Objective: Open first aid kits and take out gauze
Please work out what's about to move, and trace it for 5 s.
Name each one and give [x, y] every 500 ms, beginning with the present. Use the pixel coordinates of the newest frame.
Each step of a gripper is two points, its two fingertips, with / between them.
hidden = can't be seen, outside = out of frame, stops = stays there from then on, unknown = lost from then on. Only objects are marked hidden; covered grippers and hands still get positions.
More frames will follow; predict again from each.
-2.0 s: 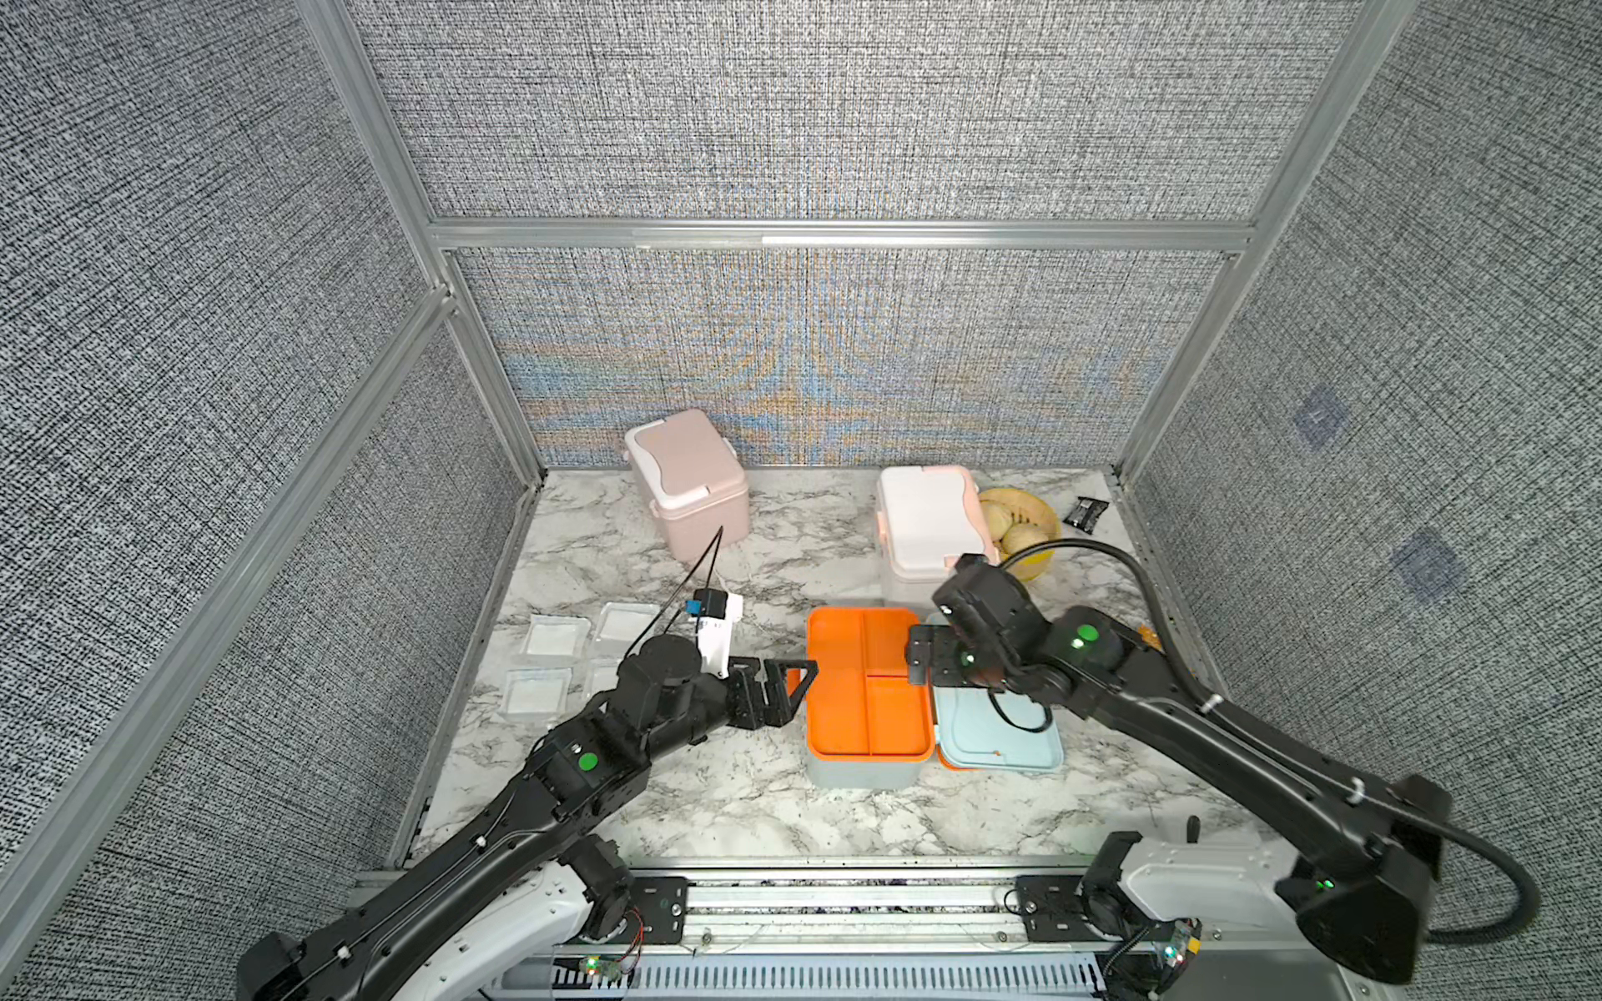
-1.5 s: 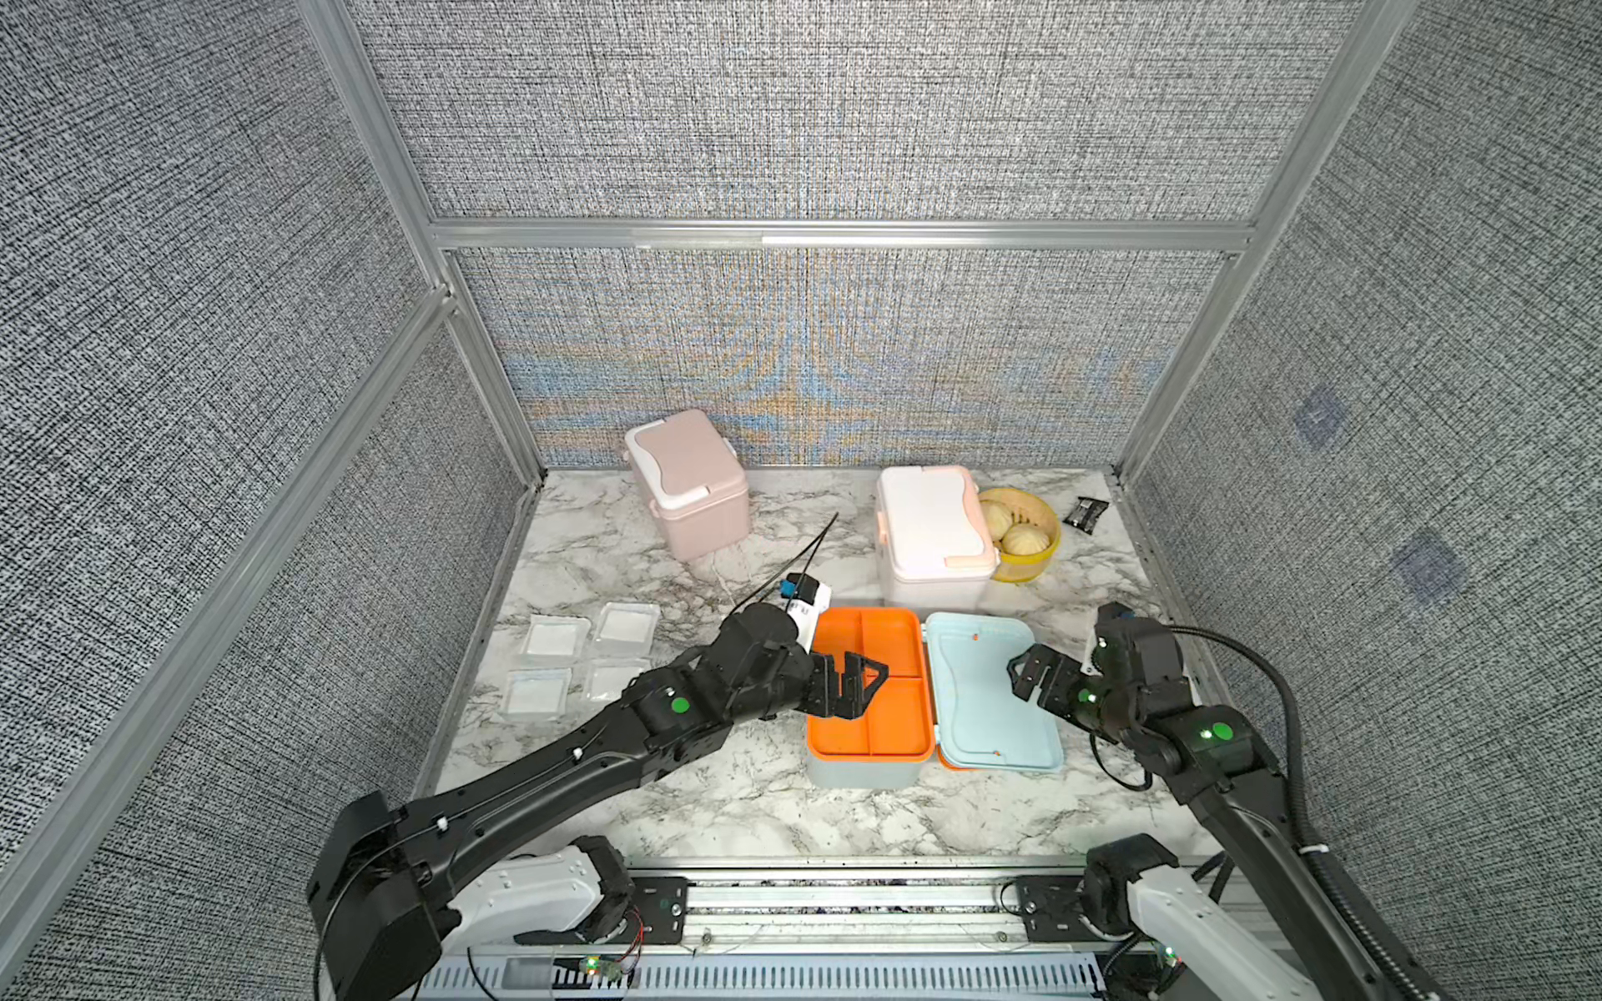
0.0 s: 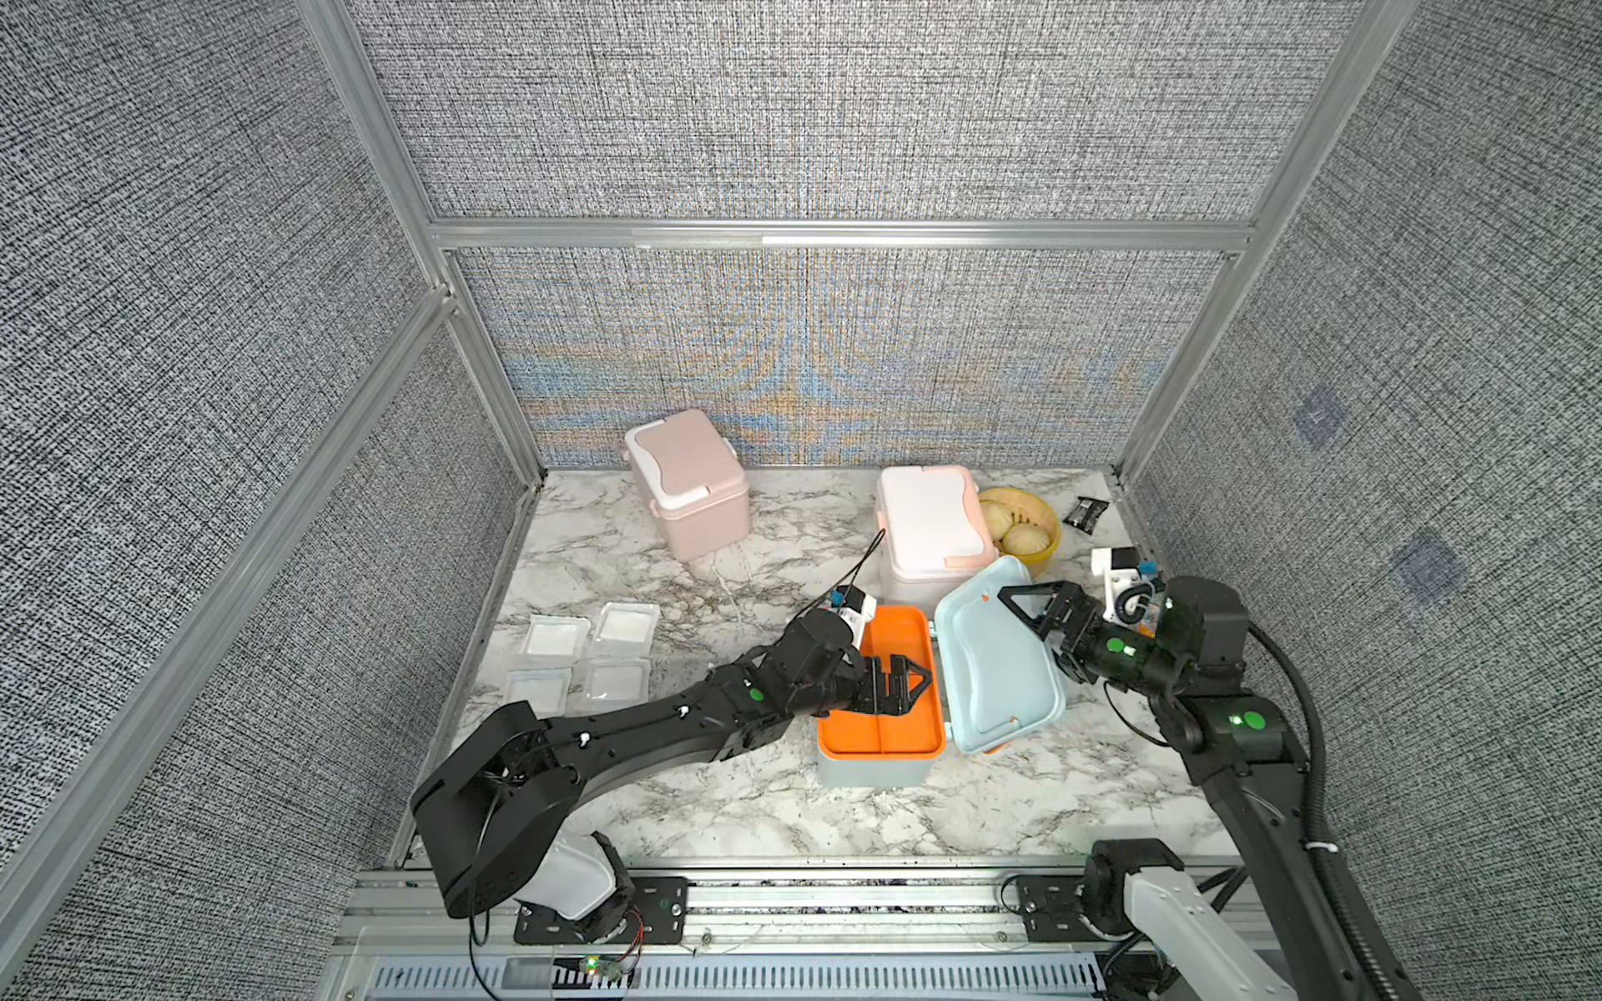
light blue and orange first aid kit: [939, 681] [912, 683] [898, 686] [890, 689] [889, 694] [902, 698] stops
robot's left gripper: [875, 674]/[930, 679] [884, 662]/[935, 665] [791, 639]/[850, 645] [769, 667]/[822, 671] [811, 713]/[854, 711] [841, 727]/[882, 730] [779, 694]/[824, 691] [816, 704]/[850, 688] [841, 705]/[858, 680] [846, 693]/[857, 669] [837, 687]/[846, 667]
robot's right gripper: [1001, 592]/[1024, 624] [955, 579]/[977, 602] [899, 611]/[930, 624] [913, 619]/[959, 626] [901, 631]/[943, 635] [885, 644]/[922, 641] [872, 657]/[908, 642] [887, 690]/[918, 675] stops

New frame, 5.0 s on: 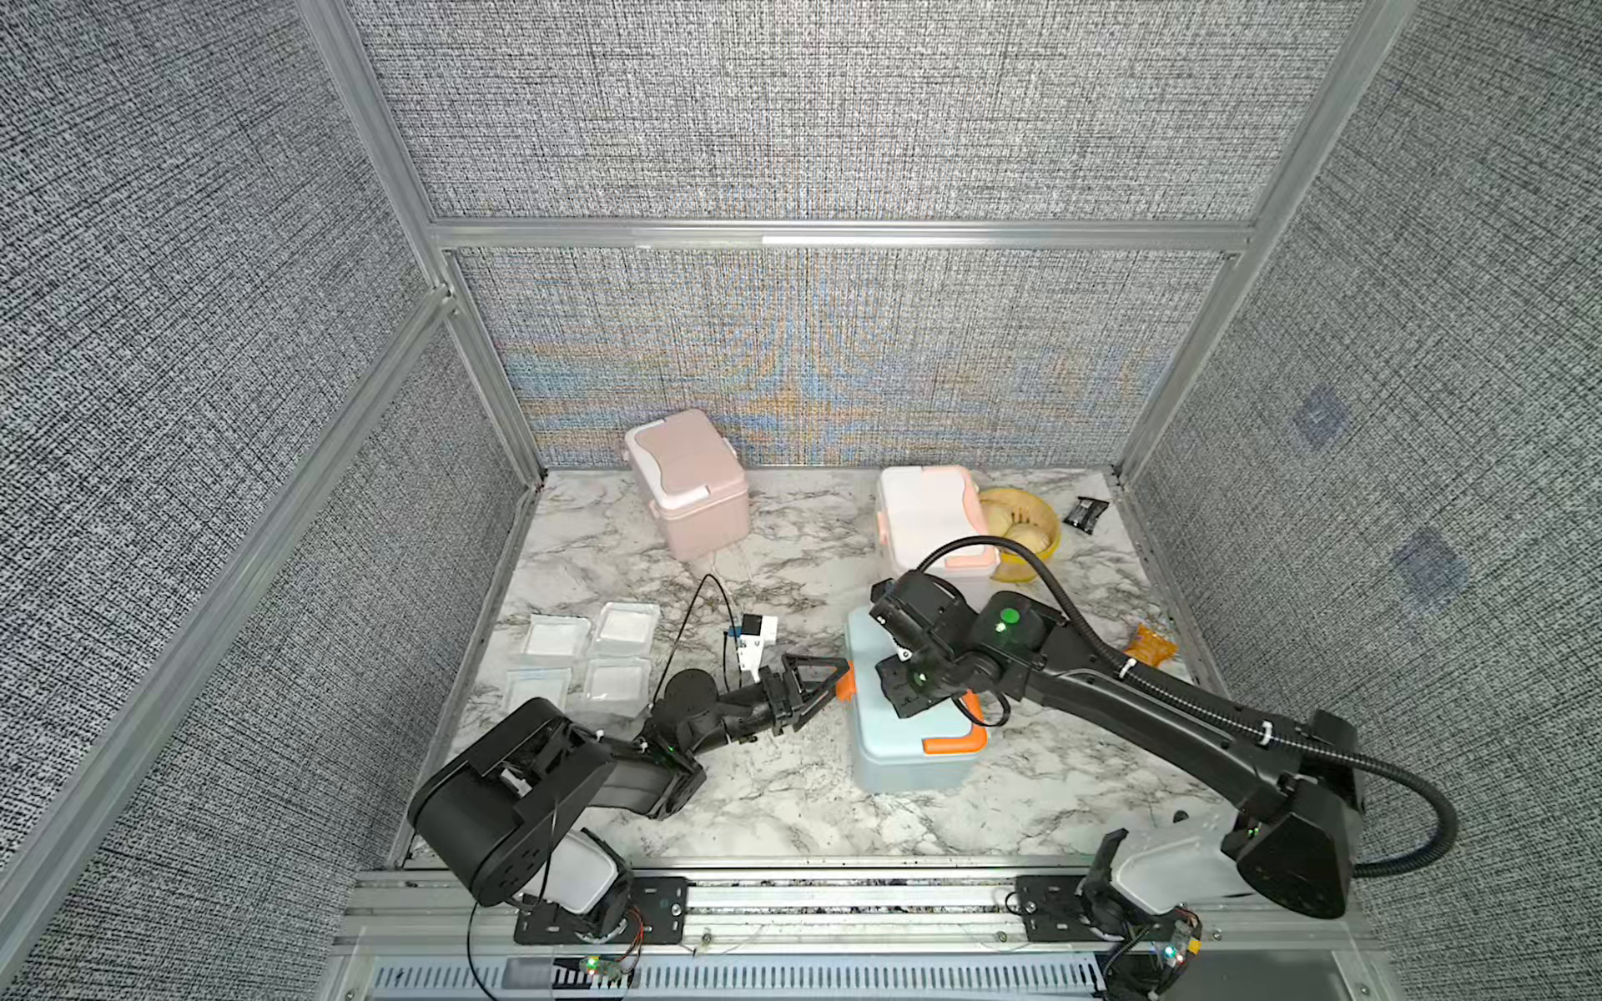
robot's left gripper: [837, 687]/[846, 667] [831, 678]/[842, 663] [813, 653]/[820, 651] [836, 665]/[840, 665] [844, 675]/[849, 676] [836, 673]/[852, 674] [832, 677]/[870, 679] [843, 686]/[879, 686] [833, 678]/[887, 679] [777, 668]/[829, 679] [775, 689]/[827, 696]
robot's right gripper: [886, 691]/[916, 677] [917, 677]/[955, 664] [945, 674]/[986, 667] [911, 671]/[942, 660] [901, 680]/[938, 666] [898, 679]/[939, 665] [940, 675]/[992, 670] [917, 681]/[965, 678] [918, 681]/[969, 678] [980, 668]/[1040, 662] [966, 700]/[1025, 693]

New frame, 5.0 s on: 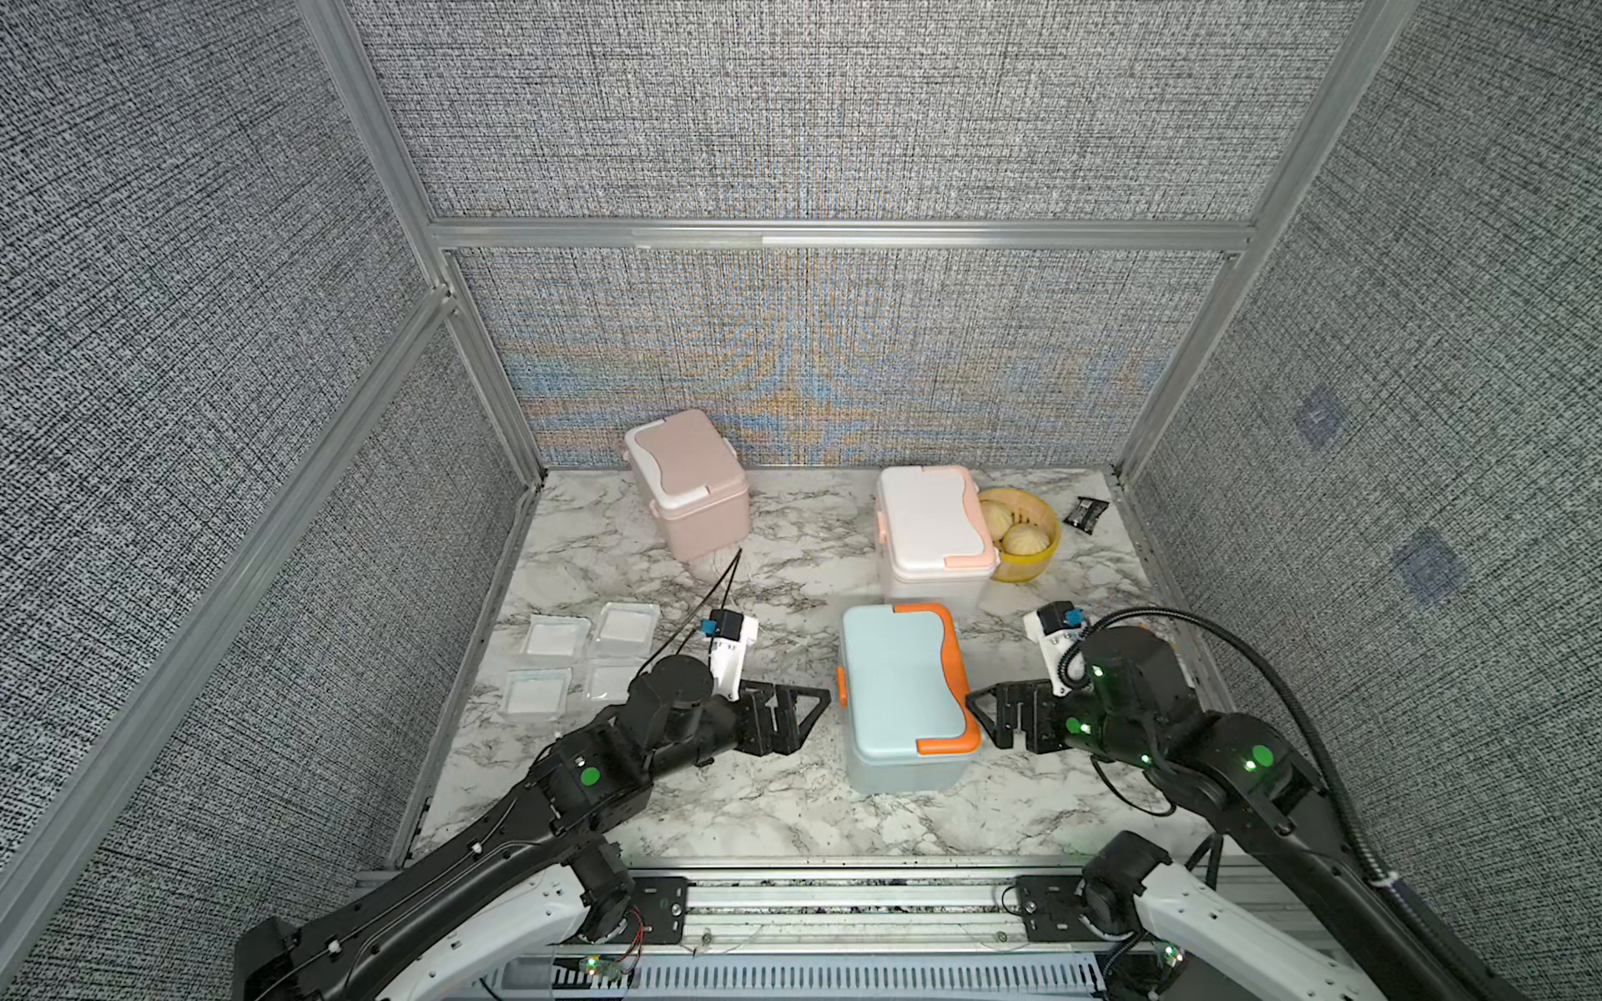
light blue and orange first aid kit: [909, 698] [871, 695] [832, 685] [826, 667] [824, 657] [833, 629] [846, 597] [859, 568] stops
white first aid kit with peach trim: [936, 533] [936, 533] [936, 533] [936, 533] [936, 533] [942, 534] [950, 535] [959, 536] stops
robot's left gripper: [775, 689]/[827, 696] [799, 698]/[849, 699] [758, 686]/[811, 677] [761, 613]/[811, 593] [738, 620]/[786, 602] [739, 641]/[786, 623] [769, 574]/[817, 555] [802, 559]/[846, 540] [781, 534]/[831, 517] [656, 475]/[710, 450] [618, 481]/[656, 446]
robot's right gripper: [966, 700]/[1024, 693] [915, 709]/[963, 704] [836, 668]/[878, 660] [818, 598]/[865, 593] [838, 674]/[891, 649] [785, 738]/[833, 709] [794, 637]/[842, 629] [814, 626]/[861, 623] [817, 625]/[865, 622] [770, 523]/[814, 525] [733, 446]/[761, 454]

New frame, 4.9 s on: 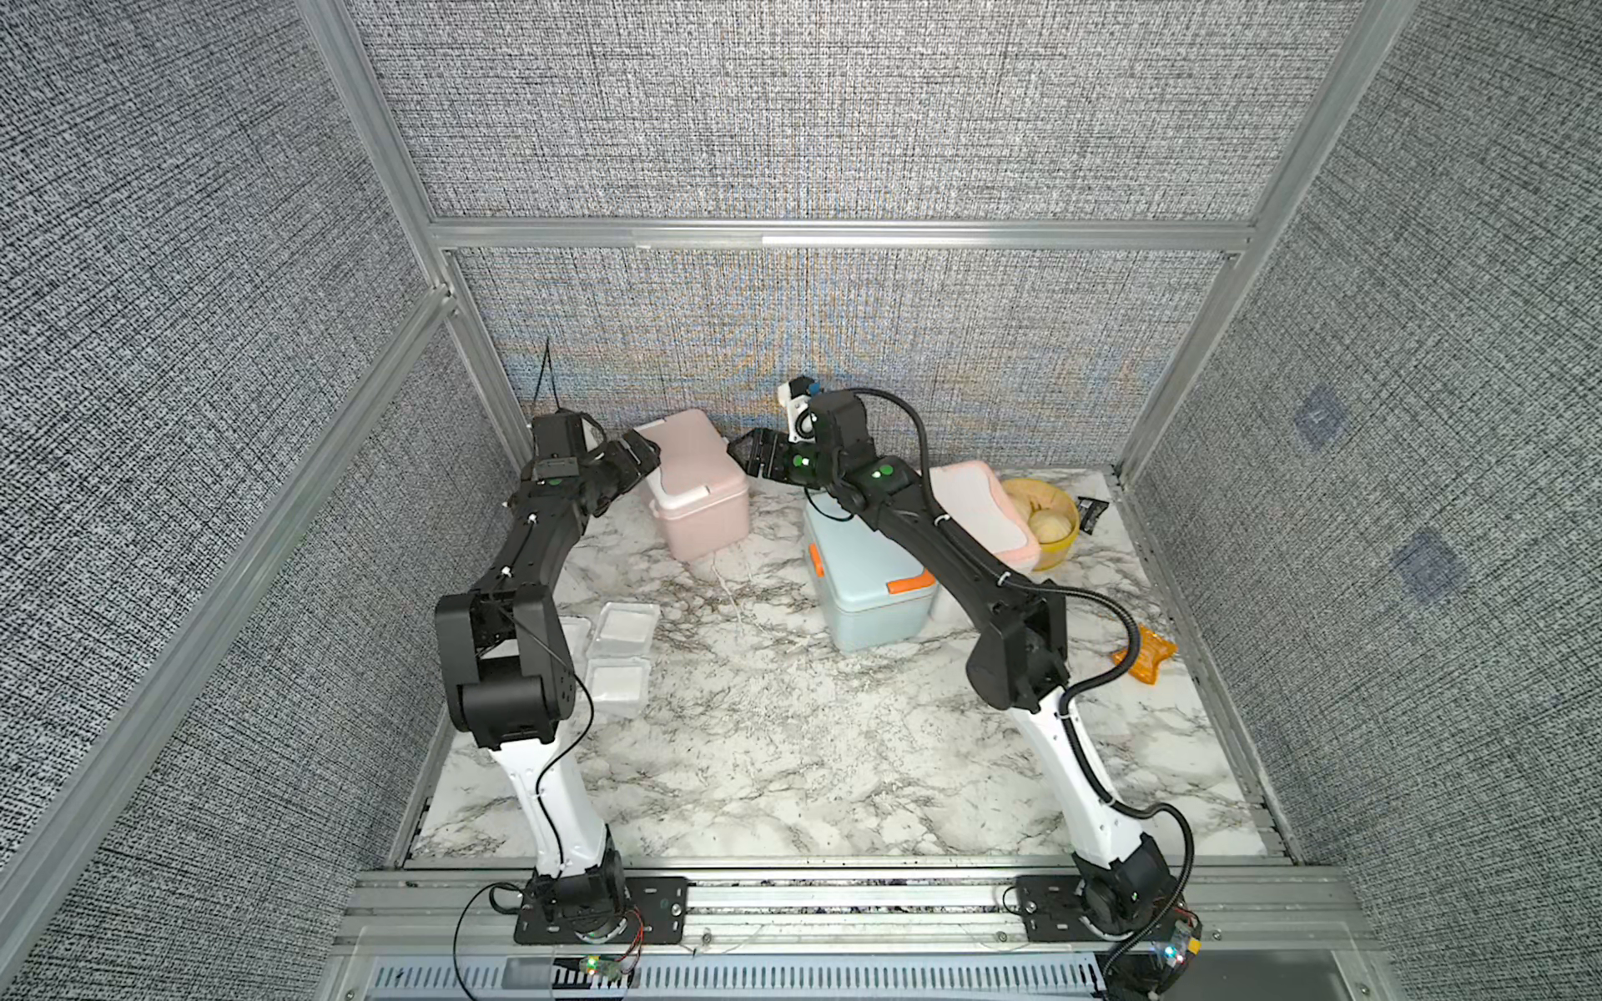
pink first aid kit: [691, 483] [691, 483] [696, 485] [721, 493] [735, 501] [734, 508] [731, 524] [733, 537] [737, 547] [735, 553] [741, 570]
robot's left gripper: [618, 482]/[658, 447] [606, 472]/[641, 440] [611, 429]/[646, 407] [655, 438]/[690, 427] [686, 450]/[721, 444] [687, 450]/[723, 446] [684, 475]/[720, 465] [687, 515]/[727, 501] [686, 557]/[728, 543] [678, 555]/[724, 536] [704, 592]/[750, 574]
robot's right gripper: [730, 443]/[764, 451] [739, 455]/[764, 465] [740, 452]/[767, 462] [743, 429]/[773, 437] [770, 449]/[800, 456] [761, 473]/[788, 476] [746, 498]/[774, 499] [753, 526]/[783, 526] [754, 554]/[787, 552] [748, 549]/[784, 547] [760, 574]/[797, 569]

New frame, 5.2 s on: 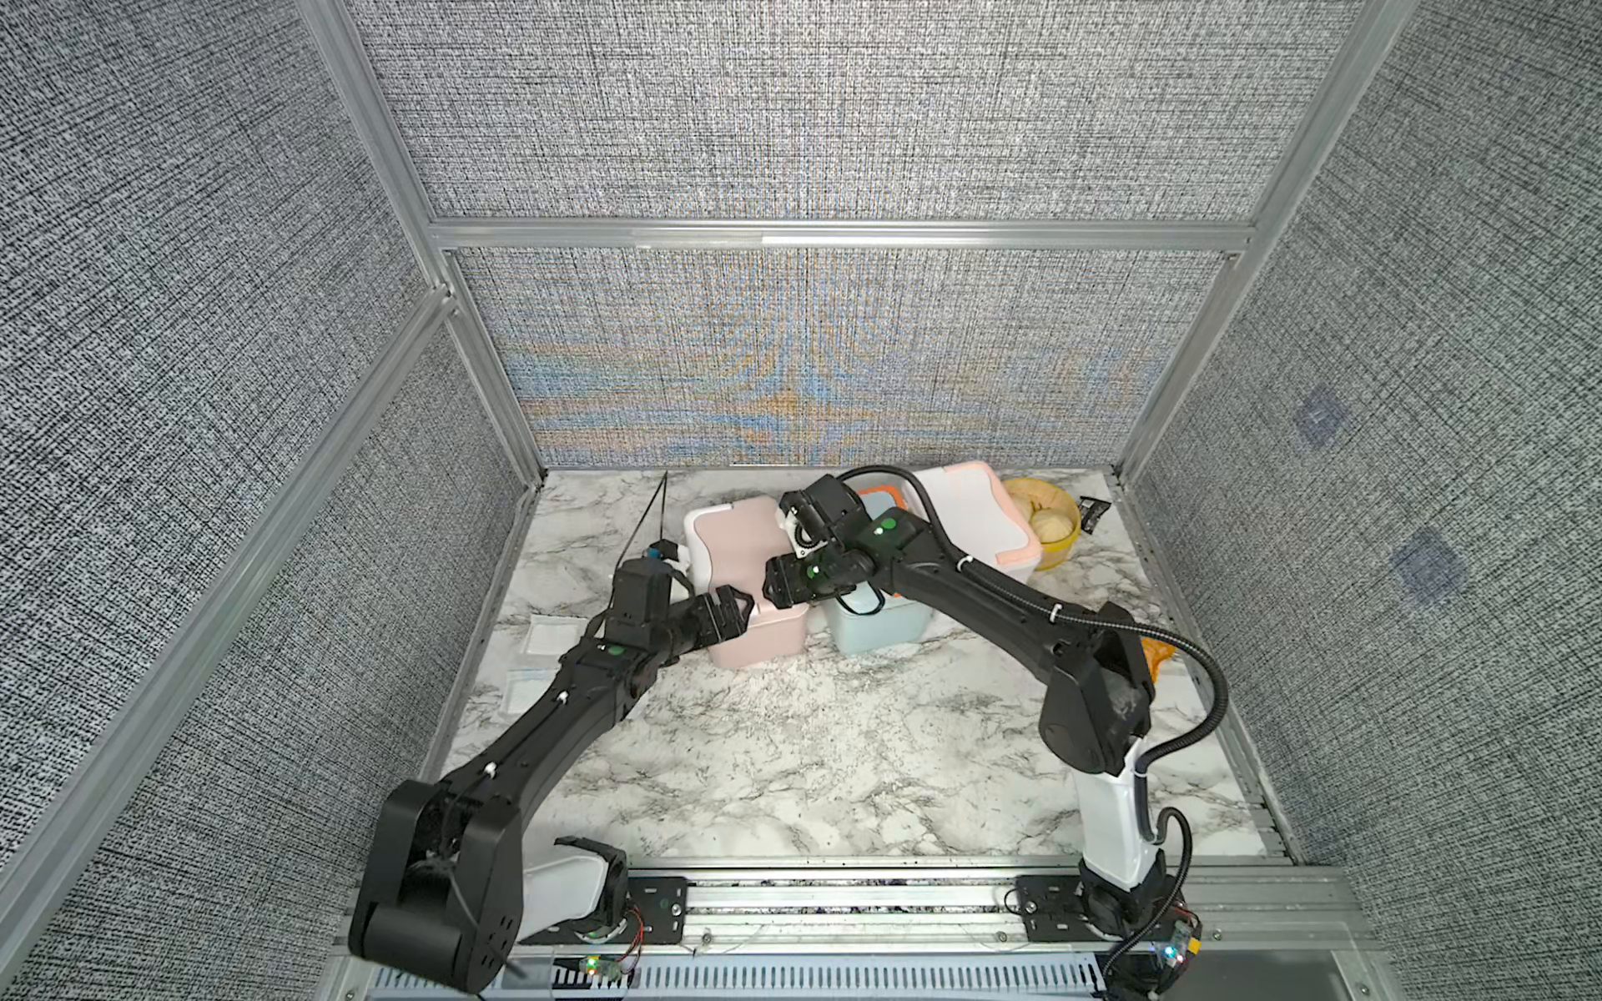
pink first aid kit: [746, 581] [736, 619] [747, 635] [750, 643] [758, 655] [808, 675] [861, 693] [861, 693] [877, 695] [898, 692] [917, 687]
robot's left gripper: [706, 619]/[755, 603] [704, 698]/[753, 683] [704, 674]/[755, 665] [655, 579]/[718, 564] [685, 582]/[741, 569] [738, 633]/[794, 628] [761, 646]/[819, 650] [795, 582]/[852, 591] [813, 650]/[862, 660] [842, 697]/[890, 710] [858, 702]/[903, 710]
robot's right gripper: [762, 594]/[800, 586] [775, 714]/[811, 697] [784, 712]/[825, 690] [820, 706]/[866, 685] [787, 716]/[835, 705] [827, 673]/[879, 679] [911, 640]/[965, 649] [888, 762]/[932, 754] [880, 709]/[934, 713] [904, 660]/[960, 670] [921, 639]/[981, 645]

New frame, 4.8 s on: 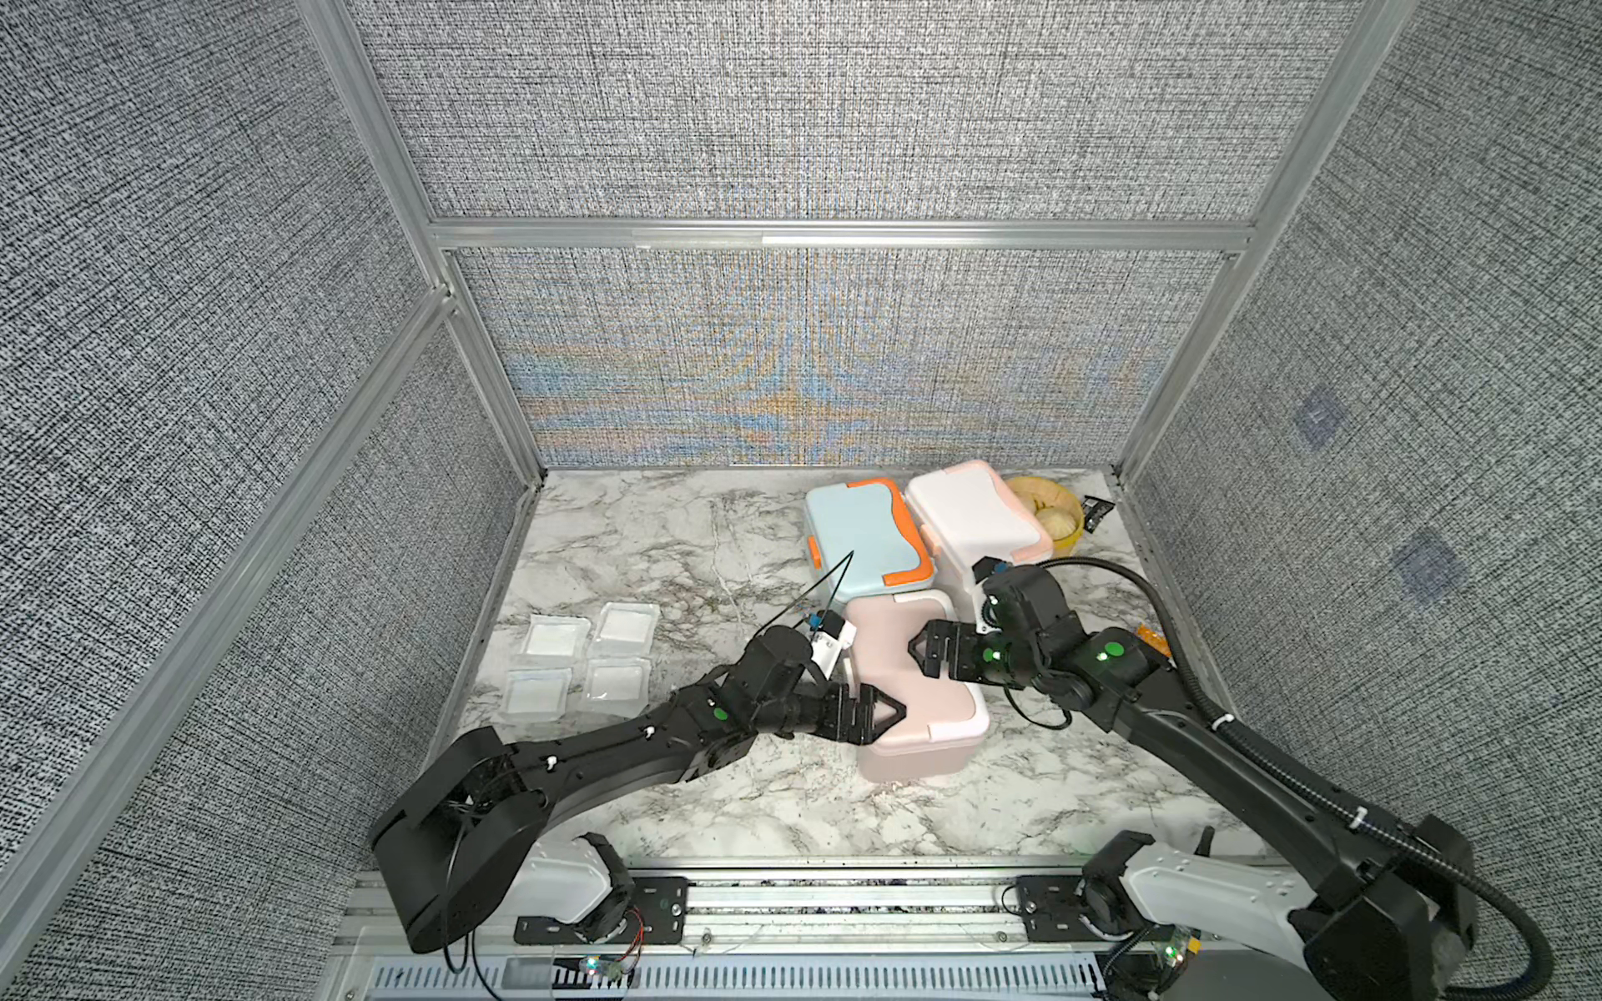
pink first aid kit: [916, 686] [919, 688] [921, 688] [946, 683] stops
robot's left gripper: [857, 703]/[904, 713] [836, 692]/[879, 697] [845, 684]/[870, 675] [877, 682]/[888, 672] [886, 674]/[898, 663] [887, 682]/[900, 666] [879, 673]/[890, 658] [894, 673]/[906, 658] [892, 667]/[902, 649] [878, 680]/[889, 660] [889, 671]/[900, 652]
robot's right gripper: [909, 646]/[966, 654] [942, 642]/[1002, 639] [911, 663]/[939, 655] [907, 682]/[933, 674] [938, 661]/[979, 653] [922, 654]/[952, 648] [924, 655]/[957, 649] [917, 664]/[941, 660] [912, 661]/[935, 657] [931, 683]/[961, 678] [942, 692]/[982, 684]

